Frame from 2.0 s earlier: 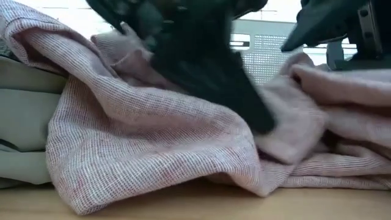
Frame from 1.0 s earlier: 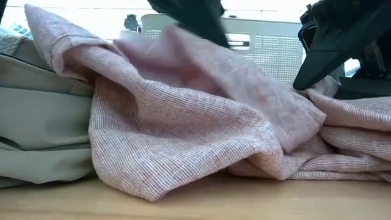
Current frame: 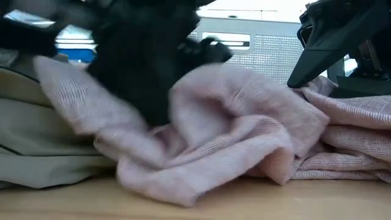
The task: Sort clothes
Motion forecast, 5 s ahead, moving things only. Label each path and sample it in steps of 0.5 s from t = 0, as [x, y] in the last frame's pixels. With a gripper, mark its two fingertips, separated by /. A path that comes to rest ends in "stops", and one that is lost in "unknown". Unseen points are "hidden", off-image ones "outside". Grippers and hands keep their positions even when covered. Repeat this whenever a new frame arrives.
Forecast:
pink woven shirt: [226, 131] [221, 123] [220, 123] [226, 133] [281, 133] [287, 122] [291, 123] [292, 125] [293, 125] [292, 110] [267, 41]
khaki shorts with dark waistband: [52, 116] [55, 113] [53, 115] [49, 119] [82, 116] [92, 113] stops
left gripper: [154, 137]/[165, 136] [208, 95]/[217, 91] [136, 95]/[145, 92] [100, 174]/[112, 172] [231, 152]/[242, 147] [281, 122]/[292, 116] [305, 117]/[314, 110] [316, 119]/[325, 112] outside outside outside
right gripper: [288, 84]/[295, 89] [288, 84]/[295, 89] [287, 84]/[294, 89] [287, 84]/[294, 89] [287, 82]/[294, 87] [291, 82]/[298, 87] [302, 86]/[309, 91] [305, 95]/[314, 100] outside outside outside

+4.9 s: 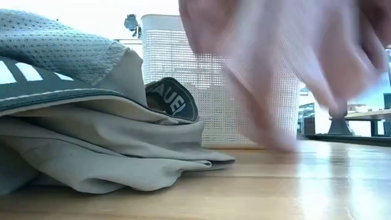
pink woven shirt: [287, 49] [186, 9] [211, 34] [218, 66] [223, 86] stops
left gripper: outside [120, 60]/[126, 55] [127, 62]/[134, 57] [124, 56]/[131, 49] [122, 52]/[129, 45] outside outside outside outside outside [161, 45]/[169, 41]
right gripper: outside outside [217, 24]/[226, 28] [205, 47]/[220, 54] [199, 61]/[217, 70] outside outside outside [199, 20]/[205, 26] [190, 81]/[205, 87] [221, 82]/[235, 94]

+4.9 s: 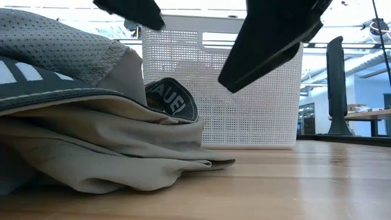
khaki shorts with dark waistband: [92, 113] [90, 111] [90, 110] [90, 110] [89, 109] [88, 107] [86, 98] [113, 102] [151, 113] [155, 113] [166, 113]
left gripper: [156, 30]/[164, 26] [177, 108]/[186, 105] [173, 59]/[180, 54] [166, 73]/[173, 68] [159, 87]/[166, 83] [150, 83]/[158, 79] [139, 26]/[148, 18] outside outside outside outside
right gripper: [218, 80]/[233, 93] [232, 90]/[245, 98] [233, 92]/[246, 99] [234, 94]/[244, 100] [235, 97]/[242, 102] [246, 98]/[251, 102] [278, 78]/[283, 83] [243, 23]/[249, 32] outside outside outside

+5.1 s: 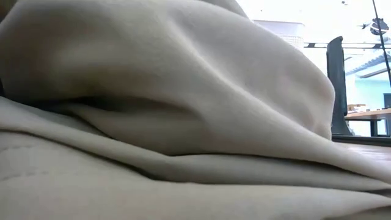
khaki shorts with dark waistband: [168, 113] [177, 112] [177, 110] [178, 110] [181, 108] [189, 102] [205, 107] [205, 104] [214, 95] [209, 62] [204, 71]
left gripper: outside outside outside outside outside outside [11, 164]/[23, 162] [2, 168]/[13, 166] outside outside outside

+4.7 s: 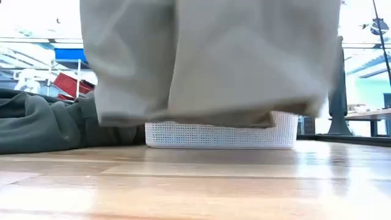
khaki shorts with dark waistband: [208, 49] [201, 86] [195, 120] [192, 134] [189, 133] [186, 131] [170, 122] [153, 113] [145, 111] [149, 120] [150, 118]
left gripper: outside outside outside [71, 75]/[82, 70] [72, 82]/[83, 78] [73, 89]/[84, 86] [71, 76]/[82, 72] [70, 63]/[80, 58] [68, 56]/[78, 50] outside outside
right gripper: outside outside outside [284, 86]/[297, 89] [316, 106]/[329, 109] [348, 125]/[360, 128] [295, 97]/[306, 100] [243, 69]/[252, 71] [216, 63]/[225, 65] [230, 92]/[239, 92] [228, 89]/[238, 89]

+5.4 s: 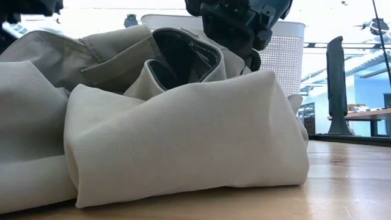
khaki shorts with dark waistband: [150, 117] [150, 117] [150, 117] [137, 101] [128, 98] [131, 98] [147, 100] [164, 108] [180, 110] [181, 103] [172, 90]
right gripper: [226, 86]/[236, 86] [226, 86]/[236, 86] [226, 86]/[236, 86] [217, 49]/[226, 49] [208, 43]/[217, 43] [220, 52]/[229, 52] outside outside outside outside outside

